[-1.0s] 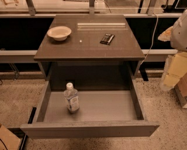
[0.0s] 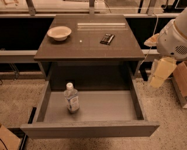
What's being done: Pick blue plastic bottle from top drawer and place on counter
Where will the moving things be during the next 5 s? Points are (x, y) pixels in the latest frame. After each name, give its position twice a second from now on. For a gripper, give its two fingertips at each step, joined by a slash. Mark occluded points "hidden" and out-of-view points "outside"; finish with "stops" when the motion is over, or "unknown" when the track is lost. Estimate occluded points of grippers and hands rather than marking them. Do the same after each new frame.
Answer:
robot gripper with yellow fingers: (152, 88)/(145, 43) (145, 87)/(142, 44) (133, 91)/(132, 50) (117, 96)/(119, 58) (103, 99)/(106, 64) (100, 99)/(103, 65) (93, 99)/(97, 67) (85, 100)/(89, 70) (77, 100)/(82, 72) (70, 104)/(75, 79) (61, 108)/(68, 85)

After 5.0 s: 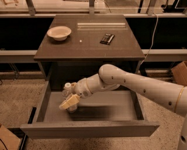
clear plastic bottle with blue label: (70, 98) (68, 100) (71, 90) (77, 73) (86, 50) (95, 26) (101, 14) (96, 22) (92, 29) (92, 32) (93, 35)
robot gripper with yellow fingers: (61, 108)/(68, 85) (58, 105)/(65, 88) (61, 95)/(68, 79) (67, 78)/(74, 62) (76, 54)/(83, 38) (85, 30)/(92, 14) (91, 17)/(99, 2) (86, 26)/(93, 12) (82, 31)/(89, 19) (82, 33)/(90, 23) (83, 35)/(91, 25)

